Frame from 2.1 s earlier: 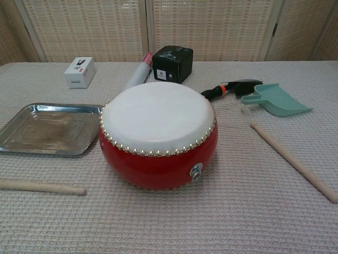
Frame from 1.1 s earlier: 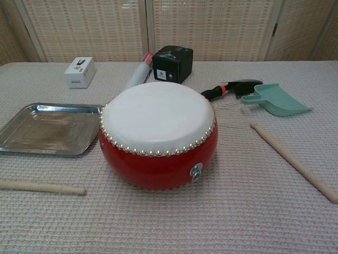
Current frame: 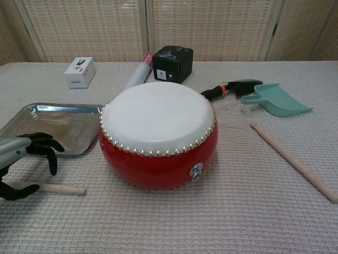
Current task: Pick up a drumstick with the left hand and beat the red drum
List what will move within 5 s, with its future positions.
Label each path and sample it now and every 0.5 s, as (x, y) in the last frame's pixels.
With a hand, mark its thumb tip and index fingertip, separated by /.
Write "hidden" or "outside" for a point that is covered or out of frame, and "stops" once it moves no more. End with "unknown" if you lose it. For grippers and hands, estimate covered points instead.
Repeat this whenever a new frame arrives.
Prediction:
wooden drumstick: (22, 185) (22, 185) (24, 186) (27, 181) (23, 170) (13, 154) (16, 139) (19, 153) (17, 166) (15, 174) (15, 179)
left robot hand: (39, 187)/(54, 174) (46, 196)/(57, 184) (46, 196)/(57, 186) (47, 195)/(56, 188) (41, 182)/(47, 173) (24, 147)/(33, 139) (5, 114)/(27, 115) (8, 124)/(23, 120) (7, 128)/(21, 114) (10, 135)/(22, 120) (20, 155)/(22, 141)

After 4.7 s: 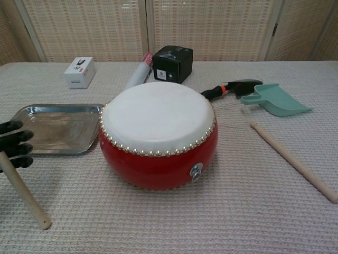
wooden drumstick: (14, 178) (15, 179) (16, 180) (16, 179) (18, 177) (16, 177) (12, 192) (12, 205) (14, 207) (13, 199) (11, 137)
left robot hand: (11, 139)/(22, 123) (26, 165)/(22, 153) (36, 182)/(23, 171) (38, 185)/(28, 174) (35, 181)/(35, 175) (44, 195)/(27, 190) (53, 220)/(22, 206) (63, 228)/(21, 212) (68, 217)/(25, 212) (66, 202)/(26, 203) (52, 146)/(18, 144)

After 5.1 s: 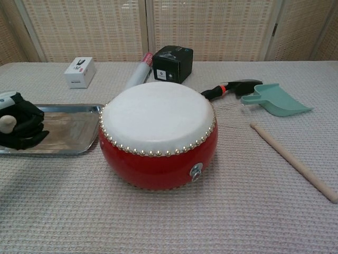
wooden drumstick: (11, 123) (44, 88) (74, 79) (84, 86) (87, 83) (90, 79) (88, 85) (92, 68) (91, 84) (92, 84) (91, 81)
left robot hand: (49, 132)/(16, 130) (52, 98)/(41, 85) (73, 90)/(65, 76) (75, 90)/(74, 78) (78, 89)/(75, 77) (81, 86)/(77, 74) (80, 92)/(76, 79) (88, 81)/(78, 69) (82, 89)/(79, 78) (85, 92)/(79, 80) (85, 89)/(78, 76)

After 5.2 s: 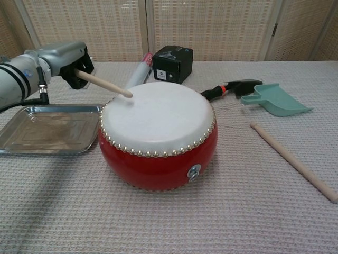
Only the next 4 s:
wooden drumstick: (91, 78) (91, 62) (90, 73) (70, 76) (58, 89) (67, 97) (77, 99) (80, 104) (82, 109)
left robot hand: (83, 86)/(78, 73) (89, 79)/(78, 65) (85, 84)/(77, 71) (66, 88)/(57, 76) (51, 99)/(44, 88) (56, 107)/(60, 97) (65, 110)/(78, 91) (68, 112)/(81, 78) (67, 110)/(79, 72)

